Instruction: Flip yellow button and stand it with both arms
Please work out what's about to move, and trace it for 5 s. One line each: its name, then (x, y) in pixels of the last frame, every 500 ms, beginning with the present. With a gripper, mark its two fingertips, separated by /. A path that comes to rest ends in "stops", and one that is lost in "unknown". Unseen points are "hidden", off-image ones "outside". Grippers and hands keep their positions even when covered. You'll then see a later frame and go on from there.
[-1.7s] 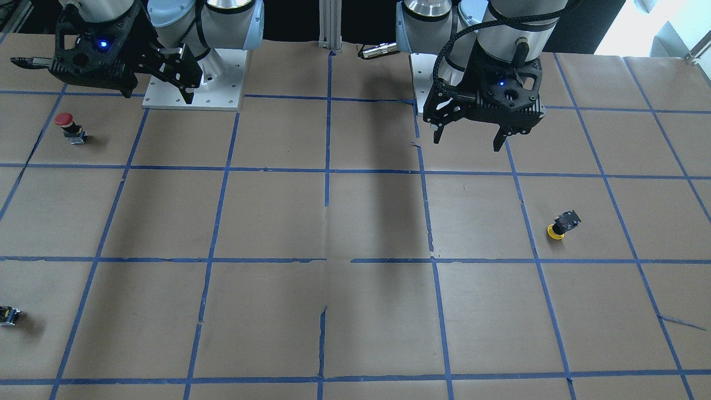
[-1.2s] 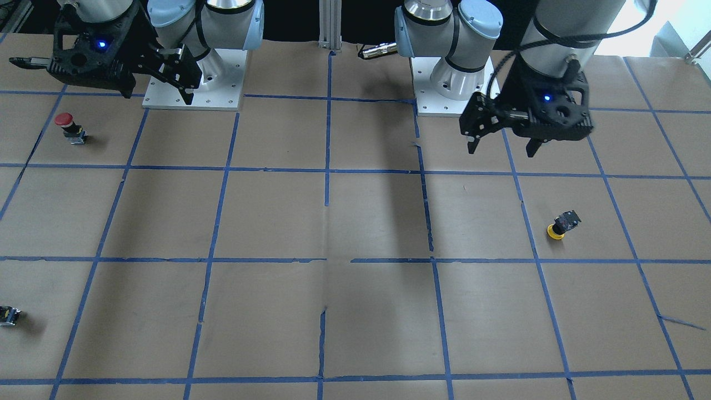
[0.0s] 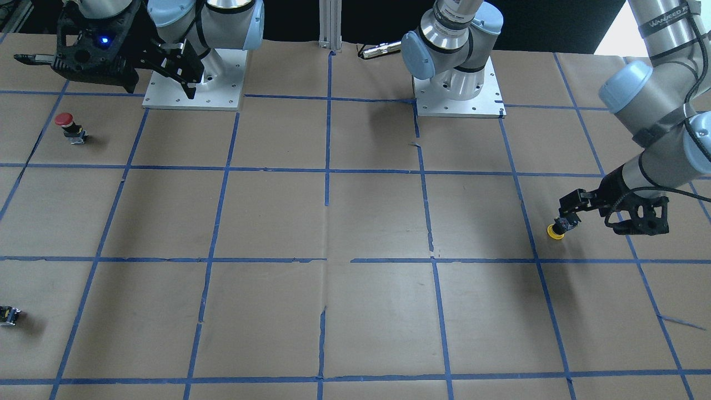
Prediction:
yellow push button: (563, 224) (561, 224) (559, 223) (495, 220) (404, 215) (347, 192) (307, 160) (267, 129) (257, 117) (255, 111) (257, 112)
robot's left gripper: (597, 212)/(560, 213) (586, 221)/(553, 221) (571, 220)/(557, 220) (523, 225)/(513, 223) (421, 220)/(415, 215) (336, 189)/(335, 180) (295, 155)/(298, 141) (278, 135)/(281, 121) (266, 119)/(269, 103) stops
robot's right gripper: (190, 94)/(135, 89) (190, 94)/(136, 89) (191, 94)/(136, 89) (192, 95)/(138, 91) (200, 93)/(148, 88) (216, 107)/(174, 91) (234, 126)/(213, 105) (244, 126)/(230, 107) (244, 138)/(231, 116) (240, 133)/(228, 113) (240, 131)/(231, 114)

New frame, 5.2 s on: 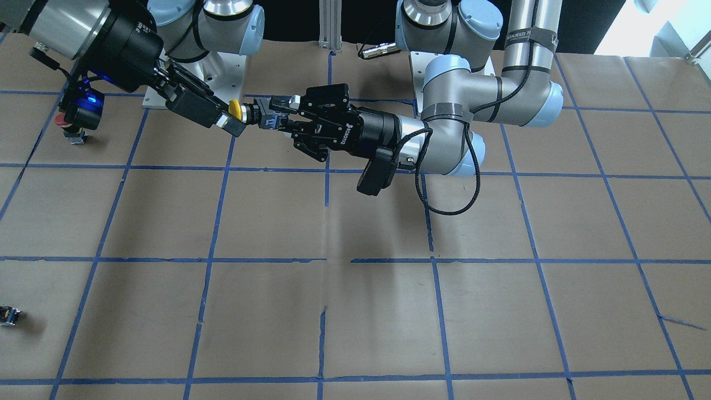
yellow push button: (258, 112) (259, 113) (260, 113) (197, 129) (133, 145) (74, 161) (57, 178) (40, 196) (28, 210) (31, 212) (35, 213)
robot's left gripper: (265, 118)/(269, 102) (266, 119)/(269, 102) (271, 125)/(279, 88) (290, 125)/(282, 83) (348, 136)/(312, 110) (444, 155)/(398, 152) (480, 138)/(431, 141) stops
robot's right gripper: (241, 128)/(235, 116) (243, 125)/(238, 115) (242, 126)/(236, 116) (199, 139)/(194, 130) (151, 143)/(134, 141) (75, 163)/(53, 166) (37, 176)/(16, 182) (27, 202)/(7, 207) (32, 209)/(13, 215) (35, 208)/(16, 214) (36, 213)/(18, 218)

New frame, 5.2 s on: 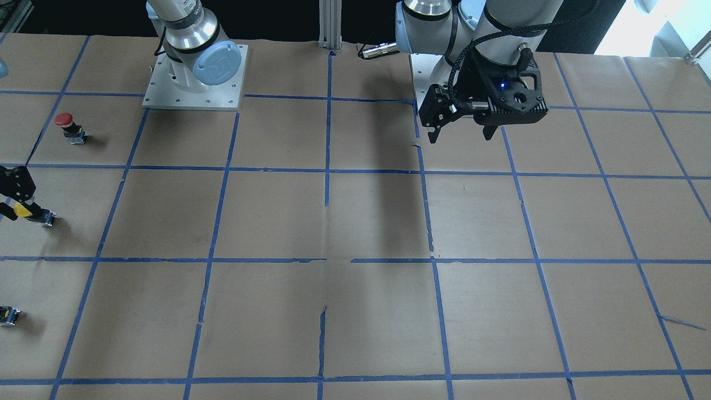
robot's right gripper: (38, 212)/(20, 218) (44, 209)/(18, 217) (42, 197)/(2, 208) (11, 174)/outside outside (19, 160)/outside (37, 162)/outside (45, 156)/outside (117, 141)/(66, 130) (169, 129)/(113, 123) (184, 108)/(128, 105)

